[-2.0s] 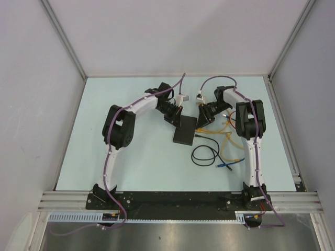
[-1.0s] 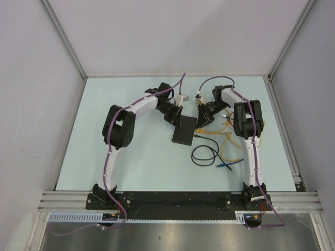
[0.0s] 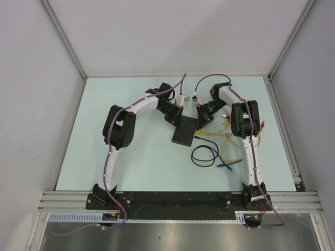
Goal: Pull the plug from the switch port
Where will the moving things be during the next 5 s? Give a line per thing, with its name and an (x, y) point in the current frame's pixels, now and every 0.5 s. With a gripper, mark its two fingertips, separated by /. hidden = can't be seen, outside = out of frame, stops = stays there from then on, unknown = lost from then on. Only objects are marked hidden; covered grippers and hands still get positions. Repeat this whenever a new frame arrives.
yellow ethernet cable: (237, 136) (238, 136) (238, 136) (238, 136) (238, 135) (239, 135) (249, 136) (256, 136) (257, 136) stops
yellow ethernet cable: (229, 146) (229, 148) (229, 147) (229, 147) (229, 147) (229, 147) (237, 149) (244, 152) stops
blue ethernet cable: (241, 143) (241, 143) (241, 143) (241, 143) (241, 143) (241, 143) (243, 145) (247, 149) stops
red ethernet cable: (245, 123) (245, 123) (245, 123) (245, 123) (245, 123) (245, 123) (250, 123) (253, 123) stops
robot's left gripper: (181, 129)/(181, 129) (181, 129)/(181, 129) (181, 128)/(181, 128) (181, 122)/(181, 122) (182, 123)/(182, 123) (182, 123)/(182, 123) (182, 123)/(182, 123) (182, 123)/(182, 123) (181, 122)/(182, 123) (179, 108)/(182, 109) (175, 103)/(179, 104)
robot's right gripper: (198, 130)/(198, 130) (202, 131)/(203, 130) (207, 122)/(211, 119) (230, 139)/(232, 127) (227, 140)/(226, 130) (229, 147)/(226, 135) (235, 145)/(235, 145) (248, 149)/(245, 139) (250, 136)/(251, 123) (243, 110)/(252, 98) (231, 108)/(242, 98)

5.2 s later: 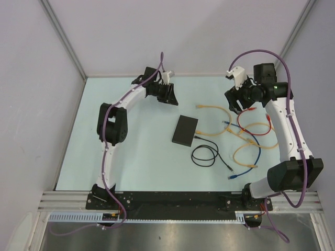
yellow ethernet cable: (217, 120) (217, 120) (217, 120) (217, 120) (217, 120) (217, 120) (217, 121) (216, 122) (216, 122) (226, 126) (249, 124)
robot's left gripper: (174, 104)/(178, 104) (170, 106)/(174, 106) (168, 109)/(172, 110) (169, 118)/(172, 120) (179, 121)/(179, 121) (180, 126)/(180, 126) (180, 126)/(180, 126) (181, 126)/(181, 126) (181, 126)/(181, 126) (181, 126)/(181, 126) (181, 121)/(181, 121)
robot's right gripper: (230, 109)/(241, 99) (216, 112)/(225, 103) (203, 105)/(211, 98) (196, 118)/(201, 116) (197, 127)/(201, 126) (196, 132)/(198, 132) (196, 132)/(198, 133) (194, 134)/(195, 134) (195, 134)/(196, 134) (204, 135)/(204, 135) (225, 118)/(225, 118)

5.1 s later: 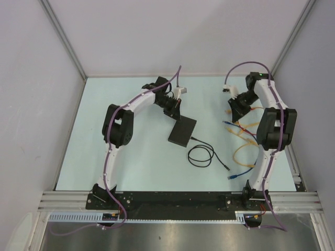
black network switch: (182, 131) (182, 131) (181, 131) (177, 129) (174, 129) stops
black cable: (205, 154) (205, 154) (204, 153) (203, 148) (202, 145) (202, 145) (202, 145) (202, 145) (201, 146) stops
robot's left gripper: (181, 121)/(181, 121) (171, 123)/(171, 123) (167, 138)/(167, 138) (167, 144)/(167, 144) (173, 119)/(175, 121) (174, 127)/(174, 127) stops
robot's right gripper: (232, 122)/(233, 121) (211, 125)/(214, 122) (201, 128)/(201, 128) (185, 124)/(185, 124) (194, 117)/(196, 115) (187, 127)/(189, 126) (184, 131)/(185, 131) (184, 132)/(184, 132) (184, 133)/(184, 133) (183, 135)/(184, 135) (184, 136)/(185, 136)

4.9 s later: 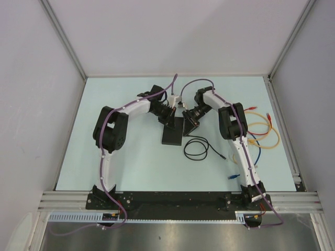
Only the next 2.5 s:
black cable: (199, 148) (200, 148) (206, 147) (224, 136) (227, 135) (225, 136)
robot's left gripper: (175, 129)/(175, 129) (176, 129)/(176, 129) (176, 128)/(176, 128) (176, 115)/(176, 115) (164, 110)/(172, 114) (137, 76)/(152, 81)
robot's right gripper: (184, 136)/(185, 136) (185, 137)/(185, 137) (200, 135)/(200, 135) (231, 105)/(231, 104) (236, 94)/(251, 91) (218, 67)/(236, 65)

